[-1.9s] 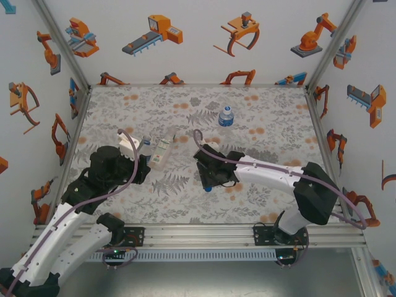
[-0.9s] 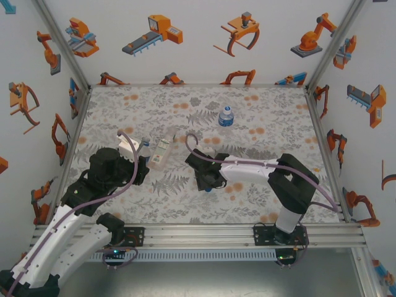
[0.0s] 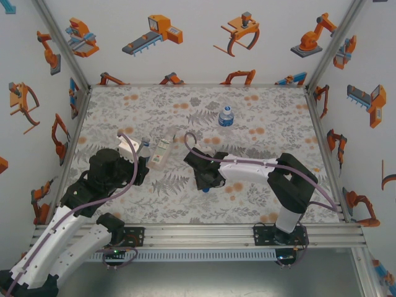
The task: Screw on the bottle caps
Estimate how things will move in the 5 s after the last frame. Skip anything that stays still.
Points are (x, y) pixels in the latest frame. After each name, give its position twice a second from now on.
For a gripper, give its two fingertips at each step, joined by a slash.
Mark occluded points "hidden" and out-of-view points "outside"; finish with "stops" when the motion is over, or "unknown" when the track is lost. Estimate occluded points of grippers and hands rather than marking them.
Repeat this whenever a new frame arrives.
blue bottle cap: (205, 189) (205, 189) hidden (212, 166) (209, 174) (203, 178) (201, 179) (200, 179) (198, 181) (198, 181) (195, 179)
clear bottle with blue label: (143, 157) (143, 157) (150, 160) (168, 175) (180, 185) stops
robot's left gripper: (139, 155)/(149, 160) (139, 155)/(149, 160) (144, 157)/(153, 162) (171, 169)/(176, 179) (186, 179)/(186, 192) stops
robot's right gripper: (199, 178)/(208, 177) (200, 179)/(207, 178) (200, 174)/(207, 173) (203, 158)/(210, 155) (204, 170)/(206, 161) (198, 178)/(199, 169) (195, 178)/(196, 168) (195, 178)/(196, 168) (193, 180)/(194, 171) (193, 181)/(193, 171) (191, 173)/(193, 166)

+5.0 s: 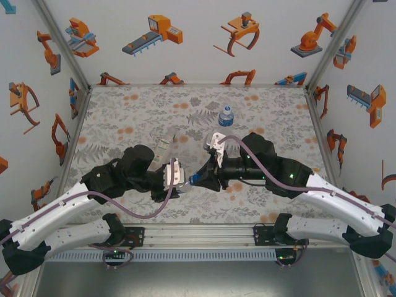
robot's left gripper: (185, 180)/(185, 193) (182, 180)/(183, 192) (187, 177)/(189, 189) (190, 178)/(190, 190) (190, 180)/(190, 192) (190, 180)/(190, 193) (190, 180)/(190, 193) (188, 177)/(189, 189) (193, 176)/(193, 188) (193, 180)/(192, 193) (192, 181)/(191, 194)
robot's right gripper: (191, 174)/(193, 166) (194, 165)/(199, 167) (194, 158)/(207, 164) (203, 156)/(212, 146) (197, 188)/(197, 171) (197, 186)/(196, 172) (196, 180)/(197, 171) (202, 162)/(207, 164) (206, 156)/(215, 152) (201, 184)/(201, 166) (198, 185)/(196, 172)

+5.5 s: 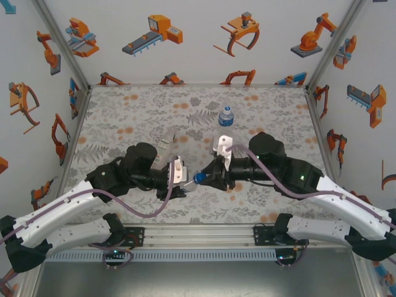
blue bottle cap: (200, 178) (202, 173) (204, 173) (204, 177) (204, 178) (204, 177) (203, 173) (204, 171) (205, 173) stops
robot's left gripper: (191, 180)/(191, 192) (189, 171)/(191, 183) (195, 174)/(195, 187) (196, 180)/(195, 193) (196, 180)/(195, 193) (197, 181)/(196, 193) (194, 175)/(195, 187) (196, 173)/(197, 185) (197, 180)/(197, 193) stops
robot's right gripper: (196, 175)/(198, 166) (204, 154)/(209, 157) (213, 152)/(223, 144) (201, 181)/(201, 163) (201, 184)/(200, 170) (200, 181)/(200, 172) (203, 158)/(208, 157) (205, 150)/(213, 150) (202, 179)/(203, 161) (201, 186)/(200, 172) (199, 173)/(201, 164)

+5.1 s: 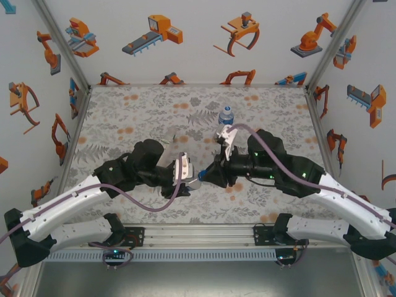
robot's right gripper: (199, 167)/(203, 160) (206, 154)/(211, 156) (205, 157)/(212, 145) (203, 183)/(202, 166) (202, 181)/(201, 171) (205, 159)/(211, 159) (206, 155)/(216, 155) (207, 173)/(210, 158) (204, 185)/(203, 171) (202, 180)/(202, 169) (210, 151)/(215, 153)

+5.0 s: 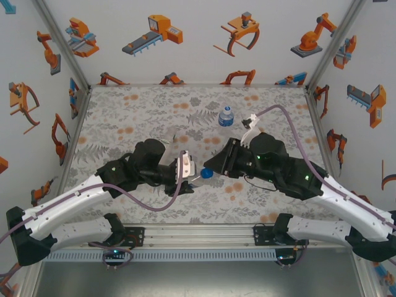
blue bottle cap: (207, 173) (207, 177) (207, 181) (206, 182) (206, 180) (205, 173) (206, 173) (205, 181) (205, 183) (204, 182) (205, 178)
clear bottle with blue label: (191, 181) (192, 185) (192, 188) (192, 189) (191, 188) (190, 180) (191, 181) (191, 188) (190, 190) (190, 190) (190, 186)
robot's left gripper: (199, 176)/(199, 188) (200, 178)/(200, 190) (200, 184)/(198, 197) (200, 185)/(198, 197) (199, 184)/(198, 196) (196, 175)/(197, 187) (199, 175)/(199, 187) (199, 185)/(197, 197) (198, 186)/(196, 199) (198, 187)/(196, 199) (198, 180)/(197, 192)
robot's right gripper: (211, 151)/(215, 153) (212, 154)/(220, 146) (203, 185)/(202, 168) (201, 185)/(200, 172) (200, 179)/(201, 169) (207, 157)/(213, 159) (207, 150)/(217, 148) (204, 183)/(204, 164) (200, 188)/(198, 175) (200, 187)/(198, 177) (201, 168)/(205, 163)

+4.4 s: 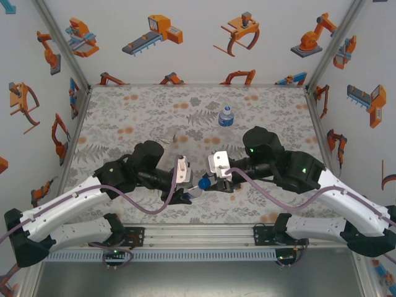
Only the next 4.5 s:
blue bottle cap: (204, 183) (205, 179) (208, 173) (207, 178) (206, 182) (205, 183) (205, 177) (206, 170) hidden hidden
clear bottle with blue label: (190, 191) (190, 187) (191, 180) (192, 185) (192, 190) (191, 191) (189, 185) (192, 170) (200, 150) (205, 135)
robot's left gripper: (198, 186)/(196, 199) (198, 182)/(197, 194) (199, 176)/(199, 188) (200, 180)/(200, 192) (200, 185)/(198, 198) (199, 187)/(197, 199) (197, 180)/(197, 192) (197, 169)/(198, 181) (180, 148)/(191, 172) (147, 143)/(168, 156)
robot's right gripper: (200, 189)/(198, 177) (199, 173)/(202, 166) (211, 159)/(216, 162) (207, 165)/(215, 155) (202, 187)/(201, 173) (201, 186)/(200, 176) (200, 167)/(204, 161) (210, 152)/(215, 155) (211, 134)/(218, 135) (207, 111)/(214, 111)

